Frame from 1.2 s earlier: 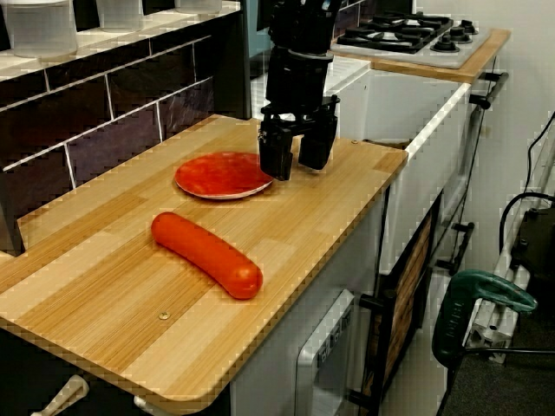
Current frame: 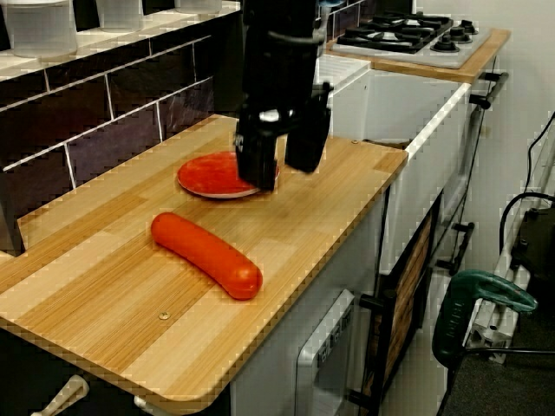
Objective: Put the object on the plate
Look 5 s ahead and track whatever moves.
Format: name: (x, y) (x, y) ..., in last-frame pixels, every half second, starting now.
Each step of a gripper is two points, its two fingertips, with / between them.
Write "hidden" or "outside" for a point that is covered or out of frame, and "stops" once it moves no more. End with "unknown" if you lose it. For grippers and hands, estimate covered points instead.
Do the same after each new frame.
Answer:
red toy sausage: (208, 254) (208, 254) (208, 254) (208, 254) (208, 254) (210, 252) (214, 248) (219, 235) (233, 185) (245, 148) (253, 160)
black robot gripper: (259, 186)/(301, 169) (208, 208)/(254, 187) (157, 229)/(206, 205) (170, 240)/(218, 216) (184, 250)/(230, 226) (191, 255)/(234, 232) (195, 257)/(232, 234) (201, 247)/(233, 226) (216, 194)/(247, 179) (230, 154)/(260, 143) (238, 167)/(268, 155)

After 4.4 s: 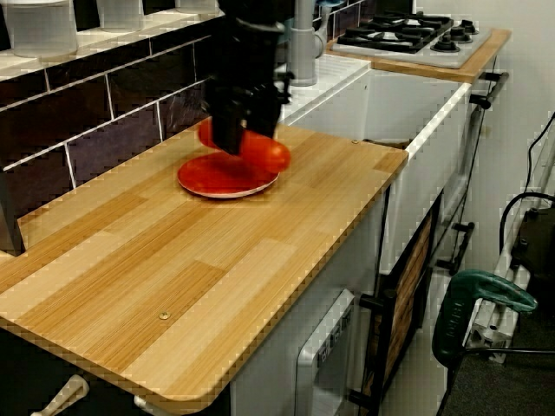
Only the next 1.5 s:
red toy sausage: (244, 146) (252, 158) (251, 166) (238, 168)
black robot gripper: (228, 152)/(258, 140) (237, 164)/(267, 153) (235, 171)/(266, 159) (217, 169)/(254, 157)

